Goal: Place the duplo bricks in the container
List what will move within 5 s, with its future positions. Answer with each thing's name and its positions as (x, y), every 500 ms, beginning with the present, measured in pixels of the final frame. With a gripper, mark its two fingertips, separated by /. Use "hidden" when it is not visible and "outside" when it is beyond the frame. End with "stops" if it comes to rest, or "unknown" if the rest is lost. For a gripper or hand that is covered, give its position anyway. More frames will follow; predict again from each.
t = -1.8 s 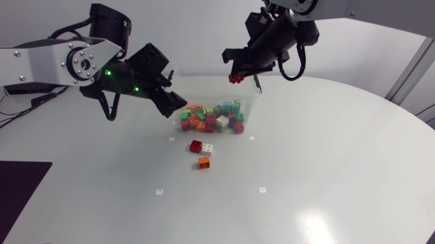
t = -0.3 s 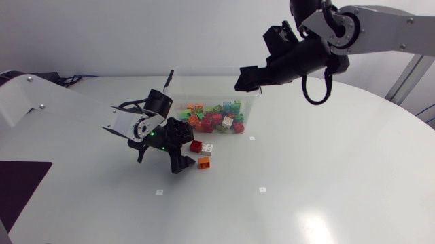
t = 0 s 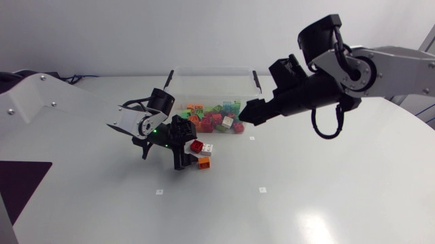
red duplo brick: (196, 146) (198, 151) (198, 155) (201, 156) (203, 157) (205, 158) (206, 156) (204, 156) (193, 150) (176, 131) (165, 110)
orange duplo brick: (204, 163) (204, 163) (204, 163) (207, 167) (211, 171) (213, 175) stops
robot's left gripper: (196, 141)/(198, 164) (195, 151)/(193, 173) (195, 143)/(196, 164) (202, 151)/(203, 173) (198, 157)/(198, 178) (201, 155)/(205, 175) (195, 153)/(207, 166) (201, 157)/(208, 164) (187, 152)/(192, 158) (166, 132)/(172, 138) (162, 112)/(169, 118)
robot's right gripper: (237, 121)/(260, 114) (239, 137)/(261, 128) (238, 145)/(260, 135) (237, 147)/(258, 137) (236, 154)/(257, 142) (237, 155)/(258, 143) (239, 157)/(261, 144) (239, 164)/(261, 149) (221, 184)/(242, 167) (209, 182)/(229, 166) (207, 181)/(221, 170)

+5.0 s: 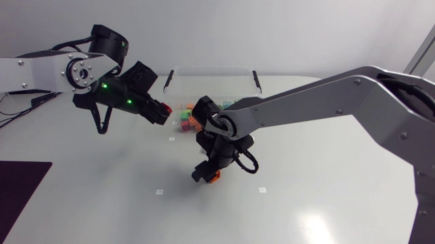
red duplo brick: (165, 110) (175, 79) (192, 82) (200, 118) (200, 118) (200, 118) (200, 118) hidden hidden hidden hidden
orange duplo brick: (213, 176) (220, 168) (235, 135) (238, 94) (230, 80) (224, 85) (241, 118) stops
robot's left gripper: (162, 112)/(169, 118) (172, 82)/(179, 86) (189, 84)/(197, 89) (180, 83)/(199, 96) (167, 70)/(190, 89) (172, 105)/(192, 127) (181, 139)/(199, 160) (193, 144)/(213, 159) (198, 145)/(219, 156) (196, 142)/(217, 150) (201, 144)/(218, 149)
robot's right gripper: (207, 181)/(221, 170) (216, 172)/(224, 166) (230, 139)/(239, 134) (233, 97)/(242, 94) (225, 82)/(234, 80) (217, 87)/(231, 84) (222, 78)/(246, 72) (256, 78)/(288, 71) (286, 95)/(320, 89) (315, 113)/(353, 107) (328, 115)/(369, 110)

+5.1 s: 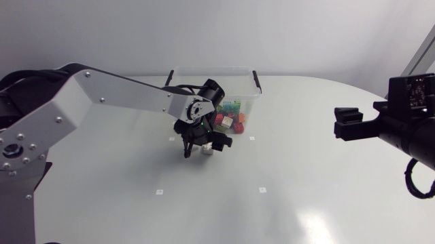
white duplo brick: (207, 148) (208, 148) (209, 149) (201, 151) (193, 154) (191, 144) (188, 132) hidden hidden hidden hidden
robot's left gripper: (201, 146)/(217, 151) (203, 146)/(215, 149) (206, 149)/(215, 151) (201, 151)/(209, 153) (186, 156)/(200, 160) (190, 157)/(198, 160) (187, 132)/(196, 136) (191, 111)/(200, 115) (190, 70)/(199, 74) (189, 77)/(198, 80) (190, 78)/(199, 82)
robot's right gripper: (330, 114)/(371, 108) (330, 116)/(371, 110) (332, 117)/(373, 111) (333, 121)/(374, 115) (334, 121)/(376, 115) (336, 125)/(378, 119) (332, 136)/(372, 130) (336, 140)/(376, 137) (334, 146)/(372, 145) (341, 151)/(383, 148) (356, 147)/(401, 147)

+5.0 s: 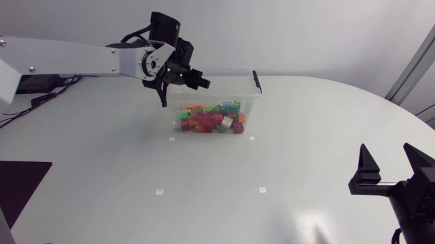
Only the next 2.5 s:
robot's left gripper: (190, 79)/(199, 82) (176, 75)/(197, 84) (147, 49)/(176, 59) (117, 38)/(152, 49) (64, 39)/(107, 51) (18, 79)/(68, 90)
robot's right gripper: (356, 147)/(401, 147) (354, 149)/(399, 147) (353, 146)/(393, 150) (338, 150)/(376, 149) (333, 151)/(370, 149) (333, 152)/(370, 149)

